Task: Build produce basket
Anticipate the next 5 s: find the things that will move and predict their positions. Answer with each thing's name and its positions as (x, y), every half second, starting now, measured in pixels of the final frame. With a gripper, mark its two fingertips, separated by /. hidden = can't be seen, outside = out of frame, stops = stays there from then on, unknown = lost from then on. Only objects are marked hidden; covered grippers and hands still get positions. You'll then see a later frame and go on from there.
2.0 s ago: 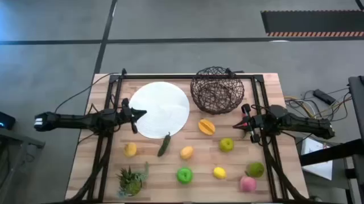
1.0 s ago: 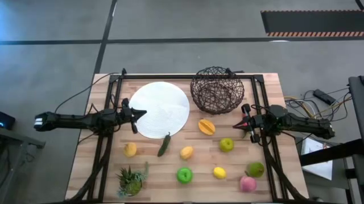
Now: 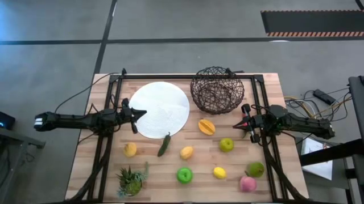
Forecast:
black wire basket: (217, 90) (217, 90) (217, 90) (217, 90) (217, 90) (205, 86) (171, 87) (165, 93) (160, 99) stops
robot's right gripper: (232, 128)/(232, 128) (233, 124)/(233, 124) (224, 117)/(224, 117) (214, 112)/(215, 108) (208, 114)/(209, 109) (197, 107)/(197, 107) (172, 112)/(172, 111) (166, 120)/(166, 120) (163, 121)/(162, 121) stops

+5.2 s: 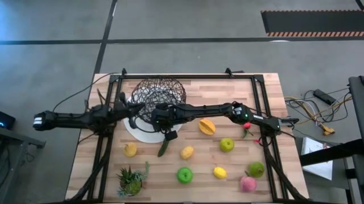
black wire basket: (158, 100) (152, 106) (149, 109) (156, 102) (158, 97) stops
round white placemat: (154, 114) (150, 119) (149, 120) (156, 111) (158, 108) stops
orange starfruit: (206, 127) (206, 127) (206, 127) (206, 127) (206, 127) (206, 127) (206, 127) (206, 127) (186, 115) (165, 104) (153, 97)
robot's left gripper: (145, 103)/(145, 103) (148, 102)/(148, 102) (141, 96)/(141, 96) (133, 96)/(133, 96) (134, 98)/(134, 98) (135, 100)/(135, 100) (137, 101)/(137, 101) (138, 103)/(138, 103) stops
robot's right gripper: (161, 122)/(161, 121) (156, 126)/(156, 125) (154, 132)/(154, 132) (160, 123)/(160, 122) (163, 120)/(162, 115) (185, 116)/(186, 111) (205, 124)/(208, 121) (205, 125)/(207, 122) (187, 105)/(187, 104) (156, 92)/(156, 91) (153, 96)/(154, 94)

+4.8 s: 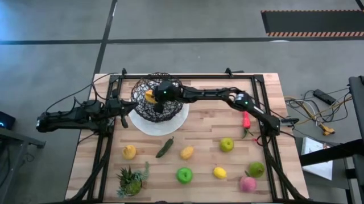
red chili pepper: (246, 122) (246, 122) (246, 122) (246, 122) (246, 122) (246, 122) (246, 121) (243, 120) hidden (180, 99) (169, 98)
robot's right gripper: (153, 94)/(153, 93) (153, 97)/(155, 91) (152, 97)/(154, 90) (171, 100)/(172, 96) (212, 125)/(213, 123) (239, 126)/(243, 124) (245, 131)/(251, 129) (245, 132)/(245, 131) (218, 116)/(218, 116) (180, 97)/(180, 97) (163, 91)/(163, 91)

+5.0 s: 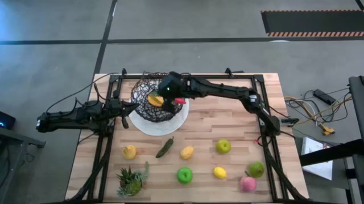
red chili pepper: (169, 98) (168, 96) (166, 92) (168, 87) stops
robot's left gripper: (140, 104)/(140, 104) (142, 106)/(142, 106) (142, 105)/(142, 105) (142, 105)/(142, 105) (142, 105)/(142, 105) (143, 111)/(143, 111) (150, 123)/(150, 123) (124, 142)/(126, 143) (122, 144)/(128, 151) (126, 144)/(129, 148) (133, 146)/(133, 146)
robot's right gripper: (163, 91)/(163, 91) (162, 84)/(162, 84) (166, 86)/(166, 86) (170, 74)/(172, 73) (174, 71)/(177, 65) (184, 97)/(185, 92) (194, 120)/(194, 117) stops

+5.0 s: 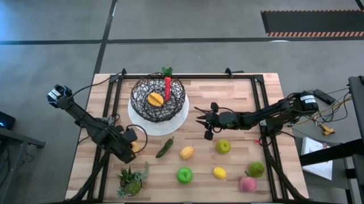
yellow pear: (131, 148) (131, 149) (130, 150) (130, 150) (131, 150) (131, 150) (131, 150) (138, 144) (142, 118) (144, 107) (146, 106)
robot's left gripper: (133, 146)/(133, 146) (133, 146)/(133, 147) (128, 138)/(131, 145) (127, 144)/(130, 150) (128, 146)/(129, 148) (129, 146)/(129, 146) (130, 146)/(130, 146) (136, 137)/(136, 137) (145, 105)/(145, 105) (147, 96)/(147, 96) (147, 95)/(149, 97)

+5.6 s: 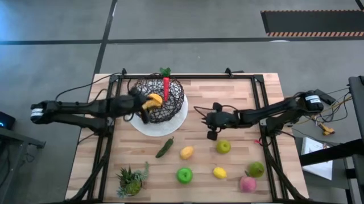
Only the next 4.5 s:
yellow-green apple: (223, 146) (223, 146) (223, 146) (222, 146) (212, 139) (193, 125) (176, 112) (166, 101) (167, 103) (168, 105)
robot's left gripper: (154, 98)/(157, 104) (163, 112)/(164, 119) (165, 114)/(166, 121) (165, 113)/(166, 120) (165, 112)/(167, 120) (163, 113)/(164, 120) (152, 107)/(155, 114) (150, 104)/(153, 110) (150, 105)/(154, 111) (151, 110)/(154, 117)
robot's right gripper: (201, 121)/(201, 119) (220, 132)/(222, 127) (230, 154)/(234, 143) (226, 154)/(230, 141) (217, 153)/(220, 141) (200, 146)/(202, 135) (173, 112)/(174, 102) (167, 104)/(169, 95) (165, 105)/(167, 94) (172, 106)/(173, 93)

